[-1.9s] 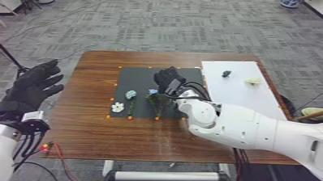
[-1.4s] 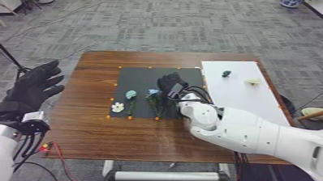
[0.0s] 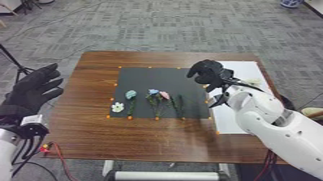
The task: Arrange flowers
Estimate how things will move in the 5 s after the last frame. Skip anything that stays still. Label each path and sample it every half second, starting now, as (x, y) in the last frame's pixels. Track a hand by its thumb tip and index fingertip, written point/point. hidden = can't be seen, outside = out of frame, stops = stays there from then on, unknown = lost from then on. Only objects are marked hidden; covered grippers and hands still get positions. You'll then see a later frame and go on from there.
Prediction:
green stem: (175, 106) (175, 106) (175, 106) (175, 106) (177, 105) (182, 104) stops
green stem: (181, 106) (181, 106) (181, 106) (181, 106) (182, 105) hidden (188, 103) stops
cream flower: (253, 81) (253, 81) (253, 81) (253, 81) (253, 81) (253, 81) (253, 81) hidden hidden hidden (213, 67)
right hand: (196, 80)/(188, 76) (187, 110)/(175, 107) (180, 117)/(172, 116) (177, 115)/(171, 113) (179, 111)/(174, 110) (183, 110)/(179, 109) (178, 106)/(167, 98) (212, 73)/(213, 56) (229, 79)/(232, 65) (246, 84)/(250, 75) (225, 76)/(227, 68)

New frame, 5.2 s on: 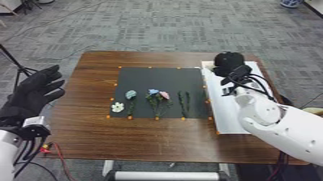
cream flower: (213, 67) (183, 79) (181, 81) (181, 81) (181, 83) (181, 84) stops
right hand: (213, 71)/(215, 64) (185, 83)/(183, 75) (183, 86)/(181, 77) (183, 86)/(180, 77) (183, 86)/(181, 76) (182, 85)/(184, 74) (189, 75)/(195, 62) (210, 68)/(217, 53) (224, 79)/(228, 64) (223, 79)/(224, 69) (215, 80)/(214, 73)

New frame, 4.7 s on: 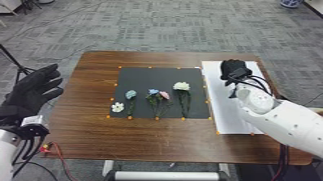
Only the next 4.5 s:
left hand: (63, 91)/(62, 80) (63, 90)/(62, 79) (63, 88)/(62, 77) (63, 88)/(62, 77) (63, 88)/(62, 77) (63, 88)/(62, 77) (74, 88)/(73, 77) (84, 87)/(83, 75) (80, 84)/(77, 73) (77, 92)/(75, 81)
right hand: (222, 77)/(222, 69) (210, 81)/(208, 76) (197, 102)/(194, 95) (192, 99)/(193, 92) (190, 100)/(192, 92) (199, 90)/(202, 76) (223, 86)/(228, 74) (232, 88)/(239, 77) (226, 92)/(233, 81) (221, 93)/(227, 81)

